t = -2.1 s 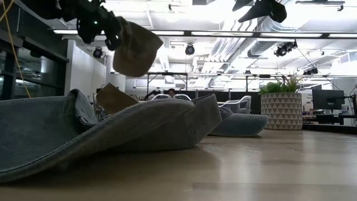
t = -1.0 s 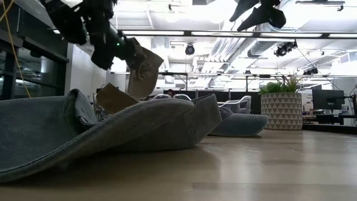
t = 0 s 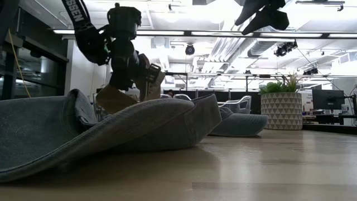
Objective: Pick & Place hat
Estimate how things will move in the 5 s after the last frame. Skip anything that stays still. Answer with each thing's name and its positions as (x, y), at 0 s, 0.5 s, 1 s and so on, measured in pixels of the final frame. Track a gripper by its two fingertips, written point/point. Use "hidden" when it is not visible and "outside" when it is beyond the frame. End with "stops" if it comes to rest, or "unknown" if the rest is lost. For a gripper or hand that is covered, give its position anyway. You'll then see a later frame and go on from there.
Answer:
tan baseball cap: (149, 92) (148, 95) (148, 98) (148, 98) (148, 96) (148, 93) (142, 93) (134, 102) (136, 110) stops
tan baseball cap: (124, 106) (128, 109) (132, 112) stops
robot's left gripper: (134, 72)/(134, 72) (136, 74)/(136, 74) (139, 83)/(138, 83) (145, 86)/(134, 81) (145, 83)/(131, 77) (145, 78)/(134, 68) (139, 73)/(131, 60) (136, 56)/(135, 40) (139, 35)/(141, 24) (136, 20)/(136, 20) (127, 10)/(127, 10)

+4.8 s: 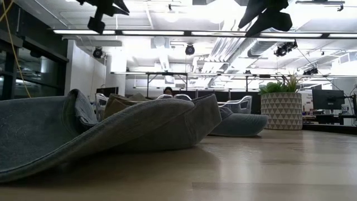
robot's left gripper: (129, 13)/(129, 13) (125, 11)/(125, 11) (129, 6)/(129, 6) (124, 8)/(124, 8) (106, 23)/(106, 23) (92, 49)/(92, 49) (79, 68)/(85, 63) (74, 84)/(90, 77) (63, 95)/(81, 88) (76, 89)/(93, 82) (70, 96)/(87, 89)
robot's right gripper: (240, 28)/(246, 37) (240, 28)/(246, 37) (253, 38)/(262, 46) (259, 60)/(271, 69) (265, 69)/(278, 77) (265, 68)/(278, 77) (267, 61)/(278, 71) stops

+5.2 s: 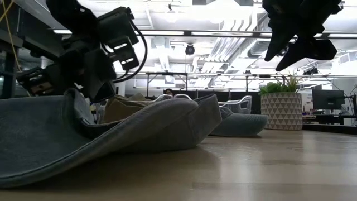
gray denim baseball cap: (100, 134) (100, 134) (100, 135) (106, 134) (127, 123) (163, 99) (192, 65) (212, 35) (209, 39) (209, 42) (214, 37)
robot's left gripper: (70, 100)/(88, 93) (72, 101)/(90, 93) (65, 104)/(81, 98) (76, 103)/(76, 103) (122, 67)/(122, 67) (160, 37)/(160, 37) (185, 11)/(185, 11) outside outside (192, 4)/(192, 4) (196, 1)/(196, 1)
robot's right gripper: (268, 61)/(278, 70) (268, 61)/(278, 71) (269, 62)/(279, 71) (270, 62)/(279, 71) (270, 62)/(279, 71) (271, 61)/(281, 70) (274, 44)/(282, 55) (261, 30)/(267, 42) (252, 28)/(259, 40) (247, 26)/(255, 40) (240, 23)/(250, 41)

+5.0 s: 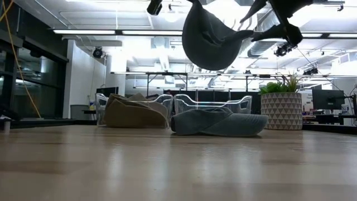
gray denim baseball cap: (214, 37) (218, 33) (220, 30) (222, 26) (223, 24) (223, 23) (222, 22) (222, 22) (221, 24) (220, 27) (220, 27)
robot's left gripper: (196, 1)/(196, 1) outside outside outside outside outside outside outside outside (191, 4)/outside (159, 10)/(167, 1)
robot's right gripper: (240, 23)/(250, 41) (234, 25)/(244, 42) (233, 25)/(243, 42) (233, 24)/(241, 39) (233, 24)/(239, 35) (234, 27)/(238, 34) (235, 27)/(236, 29) stops

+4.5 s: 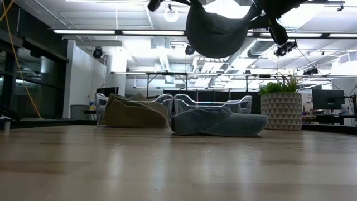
gray denim baseball cap: (220, 27) (220, 27) (219, 29) (213, 34) (207, 40) (206, 53) (204, 65) (205, 76) (207, 87) (209, 98) (210, 104)
robot's left gripper: (191, 4)/outside (159, 10)/(167, 1) (141, 9)/(149, 0) (138, 7)/outside (138, 7)/outside (136, 8)/outside (133, 4)/outside stops
robot's right gripper: (235, 28)/(236, 30) (235, 28)/(236, 30) (235, 27)/(236, 29) (232, 36)/(233, 38) (221, 38)/(222, 40) (212, 44)/(213, 45) (214, 62)/(215, 63) (221, 78)/(222, 80) (216, 87)/(217, 89) (215, 92)/(217, 94) (211, 91)/(216, 97)

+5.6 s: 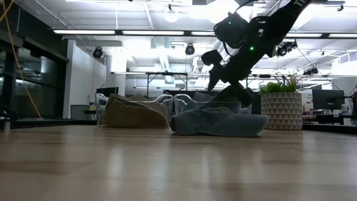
gray denim baseball cap: (219, 122) (219, 122) (219, 122) (219, 122) (219, 122) (219, 122) (219, 122) (219, 122) (219, 122) (223, 122) (227, 122)
robot's left gripper: (133, 2)/outside (133, 1)/outside (133, 1)/outside (139, 22)/(147, 12) (148, 44)/(157, 33) (153, 73)/(162, 61) (157, 107)/(171, 96) (164, 123)/(177, 112) (168, 121)/(180, 110) (169, 130)/(182, 119) (184, 124)/(195, 111)
robot's right gripper: (208, 92)/(213, 99) (209, 89)/(215, 96) (206, 61)/(213, 68) (225, 47)/(232, 56) (262, 67)/(272, 74) (267, 68)/(278, 75) stops

